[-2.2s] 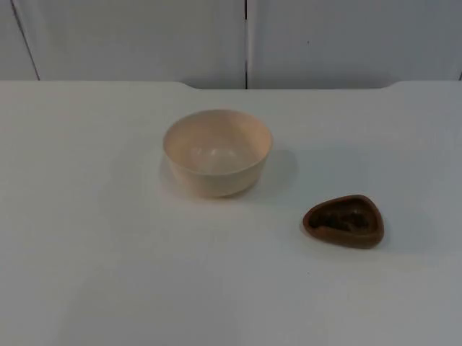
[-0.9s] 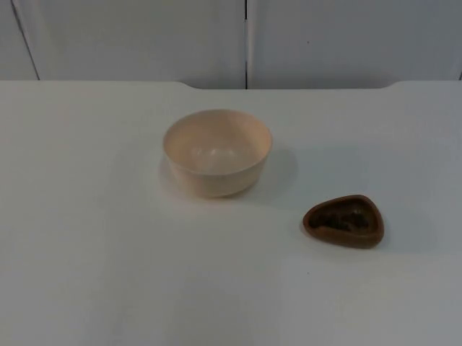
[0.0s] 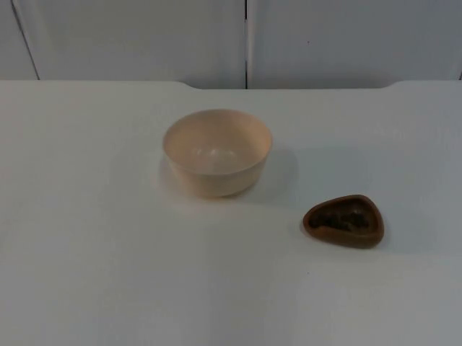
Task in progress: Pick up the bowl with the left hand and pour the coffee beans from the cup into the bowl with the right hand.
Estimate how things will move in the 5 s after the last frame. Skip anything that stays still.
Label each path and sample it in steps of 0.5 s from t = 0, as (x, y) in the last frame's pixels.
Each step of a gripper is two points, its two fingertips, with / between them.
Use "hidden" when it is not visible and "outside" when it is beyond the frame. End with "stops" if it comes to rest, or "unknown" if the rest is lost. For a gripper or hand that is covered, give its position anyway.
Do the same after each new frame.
pale pink bowl: (217, 152) (217, 152) (217, 152) (217, 152) (217, 152) (217, 152) (217, 152) (217, 152) (217, 152) (218, 136) (218, 119)
robot's left gripper: outside outside outside outside (78, 51)/(144, 34) (107, 114)/(166, 97) (127, 125)/(181, 106) (134, 160)/(185, 143) (143, 159)/(182, 146) (162, 156)/(172, 152) (170, 154)/(170, 154)

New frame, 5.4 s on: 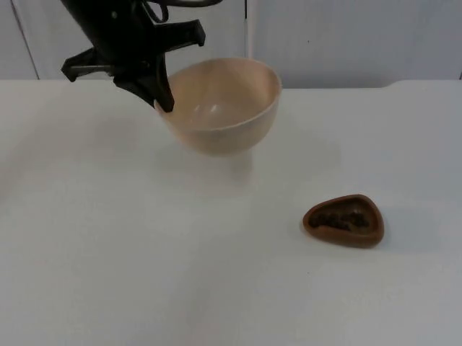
pale pink bowl: (219, 106) (234, 130) (241, 169) (225, 251) (248, 249) (260, 265) (254, 268) (245, 263) (230, 251) (215, 239) (217, 235)
robot's left gripper: (169, 106)/(169, 106) (200, 92)/(200, 92) (171, 157)/(172, 157) (174, 231)/(175, 231) (183, 227)/(184, 227) (200, 241)/(201, 242) (195, 240)/(196, 240) (175, 232)/(175, 233) (153, 220)/(154, 220) stops
robot's right gripper: outside outside outside outside outside outside outside outside outside (393, 71)/(461, 61) (372, 147)/(439, 138)

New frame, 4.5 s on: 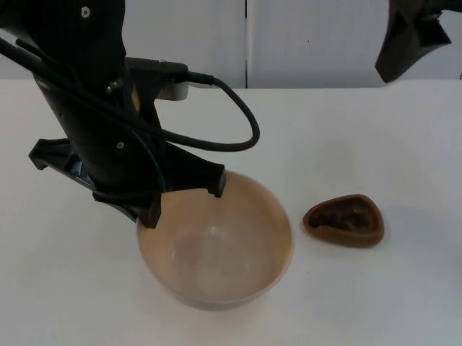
pale pink bowl: (215, 239) (217, 235) (218, 231) (219, 227) (220, 224) (220, 221) stops
brown wooden cup: (345, 221) (345, 221) (345, 221) (345, 220) (346, 219) (346, 218) (347, 214) (348, 211) (350, 179) (359, 133) (374, 84)
coffee beans: (340, 221) (340, 221) (340, 221) (340, 220) (341, 219) (341, 218) (341, 213) (342, 209) (343, 179) (352, 135) (365, 86)
robot's left gripper: (153, 220)/(154, 220) (153, 220)/(154, 220) (154, 218)/(155, 219) (155, 215)/(156, 215) (156, 213)/(157, 213) stops
robot's right gripper: (393, 71)/(461, 61) (372, 147)/(439, 138) (358, 182)/(421, 175) (354, 208)/(414, 201) (353, 215)/(405, 211) (351, 216)/(402, 213) (360, 214)/(390, 212) (368, 211)/(378, 211) (371, 184)/(379, 183) (365, 132)/(373, 131) (363, 37)/(371, 35)

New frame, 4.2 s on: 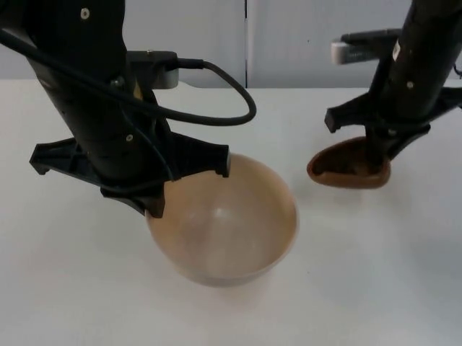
brown wooden cup: (350, 163) (365, 114) (381, 65) (391, 28) (372, 52) (328, 72) (314, 48) (306, 23) (300, 5) (292, 0) (280, 0)
coffee beans: (344, 164) (357, 115) (370, 66) (378, 31) (353, 61) (307, 87) (292, 70) (283, 49) (278, 33) (272, 27) (262, 23)
robot's right gripper: (370, 162)/(379, 161) (367, 91)/(375, 90) (373, 7)/(381, 5) (413, 25)/(421, 22) (378, 41)/(385, 37) (333, 45)/(339, 37) (316, 6)/outside outside outside outside outside

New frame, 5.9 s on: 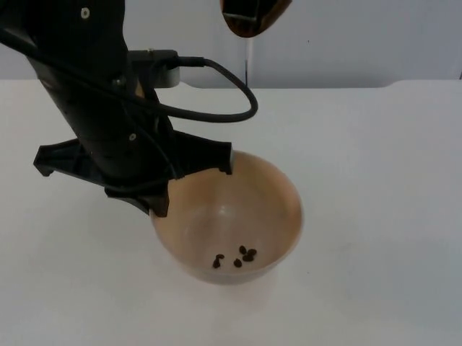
pale pink bowl: (227, 216) (227, 216) (227, 217) (227, 217) (227, 217) (227, 217) (228, 217) (228, 218) (225, 222) (220, 228) (223, 241)
brown wooden cup: (260, 0) (254, 0) hidden hidden hidden (264, 3) (298, 18) (332, 32) (327, 46) (313, 59) (354, 78)
coffee beans: (246, 17) (245, 5) (243, 73) (237, 173) (231, 260) (230, 260) (230, 260) (230, 260) (225, 266) (219, 272) (222, 285)
robot's left gripper: (163, 210)/(164, 210) (163, 210)/(164, 210) (164, 210)/(164, 210) (164, 211)/(165, 211) (164, 211)/(165, 211) (164, 211)/(165, 211) (164, 211)/(165, 211) (164, 211)/(165, 211) (156, 210)/(157, 210) (159, 212)/(160, 213) (165, 223)/(165, 223)
robot's right gripper: outside outside outside outside outside outside outside (345, 2)/outside (364, 9)/(372, 6) (324, 60)/(331, 57) (372, 75)/(379, 74)

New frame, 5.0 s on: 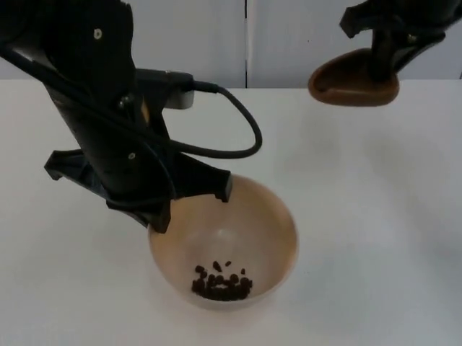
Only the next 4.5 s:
pale pink bowl: (223, 241) (232, 259) (232, 261) (234, 260) stops
brown wooden cup: (354, 78) (359, 167) (359, 196) (357, 207) stops
coffee beans: (222, 285) (234, 301) (238, 301) (239, 301) stops
robot's left gripper: (165, 223)/(165, 223) (176, 246)/(177, 247) (179, 253)/(180, 254) (179, 254)/(180, 254) (167, 253)/(195, 257) (153, 189)/(226, 195) (134, 67)/(219, 63) outside outside outside
robot's right gripper: (372, 75)/(379, 74) (379, 162)/(386, 160) (378, 198)/(385, 197) (375, 205)/(383, 204) (360, 209)/(396, 203) (364, 128)/(408, 123) (413, 28)/outside outside outside outside

